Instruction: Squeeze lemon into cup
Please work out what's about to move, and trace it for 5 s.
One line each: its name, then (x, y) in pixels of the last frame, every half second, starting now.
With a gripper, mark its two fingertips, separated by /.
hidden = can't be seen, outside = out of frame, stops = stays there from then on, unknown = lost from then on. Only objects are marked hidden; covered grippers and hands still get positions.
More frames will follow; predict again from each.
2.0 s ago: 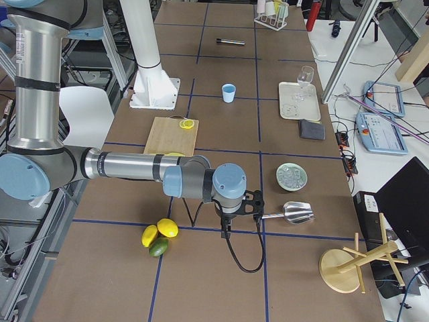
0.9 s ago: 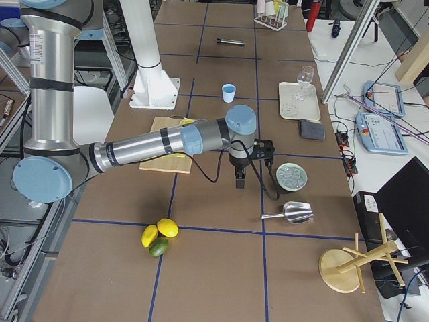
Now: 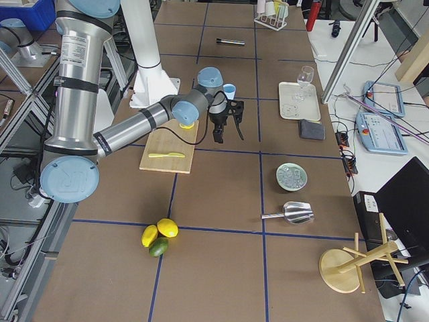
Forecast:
robot's right gripper: (225, 126)/(222, 143) (208, 116)/(204, 130) (196, 112)/(194, 126) (193, 110)/(191, 123) (190, 113)/(187, 126) (187, 117)/(185, 129) stops

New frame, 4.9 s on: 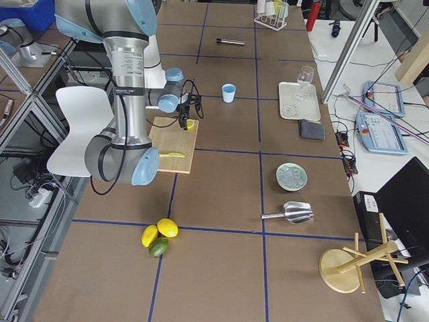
yellow lemon slice: (190, 123) (190, 122) (190, 120) (191, 118) (192, 115) (200, 105) (207, 93) (216, 83) (227, 75) (233, 74) hidden
yellow lemon slice: (188, 125) (189, 124) (190, 122) (191, 121) (192, 119) (199, 108) (206, 98) (214, 95) (217, 101) stops
robot's right gripper: (187, 120)/(186, 130) (187, 121)/(186, 129) (188, 121)/(186, 129) (189, 120)/(188, 126) (190, 118)/(188, 124) (195, 113)/(194, 120) (205, 102)/(203, 109) (213, 86)/(211, 92) (225, 78)/(224, 84) (231, 79)/(230, 84) (232, 80)/(231, 86)

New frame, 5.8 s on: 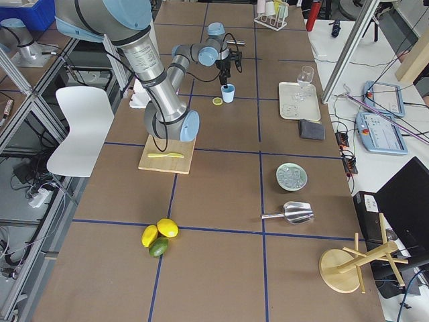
robot's left gripper: outside outside outside outside outside/(250, 0) (246, 9)/(244, 15) (242, 23)/(239, 29) (238, 31)/(236, 37) (238, 34)/(235, 40) stops
robot's right gripper: (228, 78)/(226, 88) (229, 76)/(227, 87) (243, 81)/(241, 93) (256, 107)/(259, 118) (262, 129)/(267, 143) (261, 142)/(266, 159) (258, 147)/(262, 165) (259, 144)/(264, 162) stops

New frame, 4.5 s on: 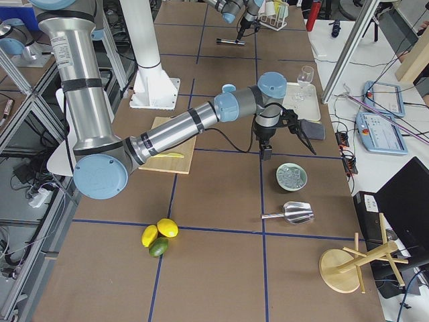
steel muddler with black tip: (231, 42) (231, 42) (231, 42) (231, 41) (236, 37) (240, 33) (250, 27) (252, 30) (254, 35) (249, 43) (245, 52)
robot's left gripper: (238, 36)/(235, 42) (238, 36)/(236, 42) (237, 37)/(235, 44) (236, 39)/(234, 44) (235, 40)/(235, 42) (243, 34)/(242, 36) (257, 25)/(255, 27) (264, 21)/(262, 23) (260, 30)/(258, 32) (252, 42)/(250, 43) (248, 47)/(245, 48)
robot's right gripper: (258, 141)/(263, 159) (258, 141)/(262, 159) (258, 141)/(262, 160) (258, 141)/(262, 159) (258, 140)/(262, 159) (258, 138)/(262, 157) (257, 139)/(262, 157) (258, 141)/(262, 159) (259, 143)/(262, 163) (258, 146)/(261, 166) (255, 150)/(258, 170)

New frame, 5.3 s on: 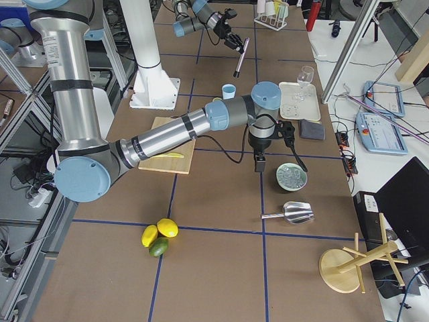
steel muddler with black tip: (241, 58) (239, 65) (236, 72) (233, 78) (230, 81) (230, 81) (234, 75) (243, 65) (251, 48) (258, 31) (253, 24)
robot's left gripper: (246, 52)/(244, 53) (243, 62)/(241, 63) (242, 66)/(240, 68) (236, 72)/(234, 74) (234, 77)/(231, 79) (233, 75)/(231, 77) (238, 68)/(236, 69) (246, 60)/(244, 61) (257, 45)/(254, 46) (264, 25)/(262, 26) (258, 14)/(256, 15)
robot's right gripper: (255, 151)/(257, 171) (255, 152)/(257, 171) (255, 152)/(257, 172) (255, 152)/(257, 172) (255, 153)/(256, 173) (255, 152)/(257, 172) (255, 152)/(257, 172) (255, 152)/(257, 172) (255, 154)/(256, 175) (253, 162)/(255, 183) (249, 171)/(250, 193)

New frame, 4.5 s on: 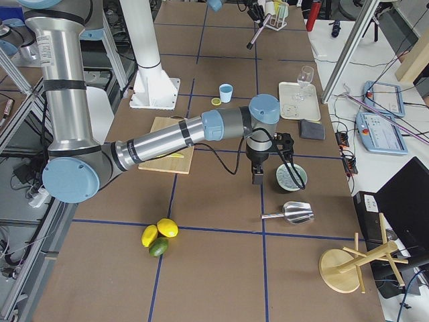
steel muddler with black tip: (259, 32) (253, 25) (247, 18) (241, 18) (235, 29) (230, 40) (229, 43) stops
robot's left gripper: (264, 26)/(262, 27) (258, 15)/(257, 16) (255, 11)/(254, 13) (246, 13)/(246, 16) (239, 33)/(238, 36) (235, 40)/(234, 43) (234, 41)/(234, 45) (235, 43)/(234, 46) (237, 40)/(236, 47) (248, 25)/(247, 34) outside/(259, 2)
robot's right gripper: (253, 162)/(255, 183) (250, 170)/(251, 192) (239, 184)/(240, 206) (237, 186)/(237, 209) (237, 186)/(237, 209) (238, 184)/(239, 207) stops

